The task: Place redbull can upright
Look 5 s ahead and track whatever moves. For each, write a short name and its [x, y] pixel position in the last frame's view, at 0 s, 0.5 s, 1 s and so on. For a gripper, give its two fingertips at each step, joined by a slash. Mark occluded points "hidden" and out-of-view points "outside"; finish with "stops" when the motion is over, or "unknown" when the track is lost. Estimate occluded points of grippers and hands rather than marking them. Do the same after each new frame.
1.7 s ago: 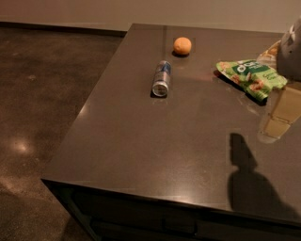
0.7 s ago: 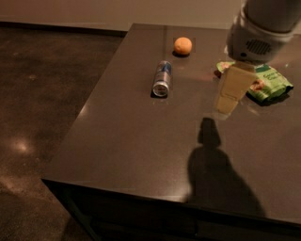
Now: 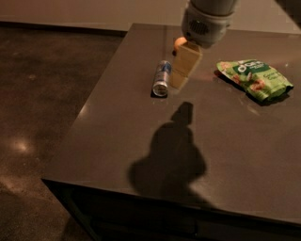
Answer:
robot gripper with tan fingers: [173, 90]/[195, 45] [164, 85]/[199, 49] [154, 80]/[202, 54] [147, 77]/[205, 58] [145, 77]/[203, 60] [139, 76]/[197, 59] [130, 76]/[187, 62] [124, 75]/[181, 67] [126, 72]/[181, 70] [128, 69]/[182, 71] [132, 68]/[180, 69]

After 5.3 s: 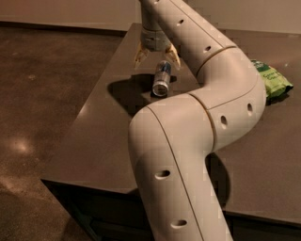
blue and silver Red Bull can: [162, 79] [159, 76] [156, 73] [152, 69] [149, 64] [147, 62] [146, 67] [145, 65] [145, 62] [147, 60] [149, 61]
robot gripper with tan fingers: [135, 68]/[179, 69] [138, 67]/[172, 67] [140, 66]/[166, 64] [140, 63]/[159, 61] [134, 55]/[152, 53] [130, 51]/[147, 49] [130, 55]/[145, 50] [131, 51]/[142, 46] [132, 48]/[142, 41] [134, 48]/[143, 39] [138, 49]/[146, 40]

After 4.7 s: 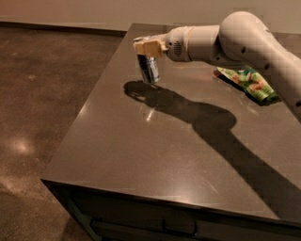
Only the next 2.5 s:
blue and silver Red Bull can: [147, 60] [150, 61] [151, 62] [151, 64] [151, 65] [152, 67]
robot gripper with tan fingers: [135, 48]/[143, 40] [139, 50]/[147, 41] [142, 51]/[149, 42] [143, 53]/[151, 44] [143, 55]/[152, 46] [144, 57]/[154, 48]

